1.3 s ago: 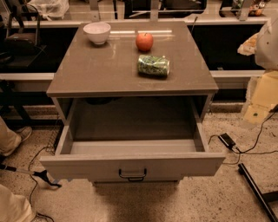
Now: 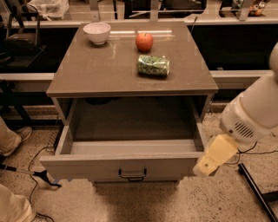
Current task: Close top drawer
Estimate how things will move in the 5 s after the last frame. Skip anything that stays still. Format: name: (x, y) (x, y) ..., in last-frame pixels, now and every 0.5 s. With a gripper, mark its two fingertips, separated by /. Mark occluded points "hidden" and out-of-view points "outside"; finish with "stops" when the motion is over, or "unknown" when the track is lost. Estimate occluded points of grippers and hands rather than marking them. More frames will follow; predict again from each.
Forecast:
gray drawer with black handle: (132, 139) (132, 139) (132, 139) (132, 139) (132, 133) (132, 133) (132, 130) (132, 125) (132, 117) (132, 115) (132, 114)
robot gripper with yellow fingers: (195, 172)/(201, 175) (182, 184)/(187, 189) (180, 186)/(185, 192) (182, 181)/(186, 188) (178, 174)/(182, 180) (178, 172)/(182, 178) (179, 162)/(183, 168) (182, 148)/(185, 154) (185, 138)/(187, 144) (183, 126)/(186, 132) (184, 121)/(187, 127)

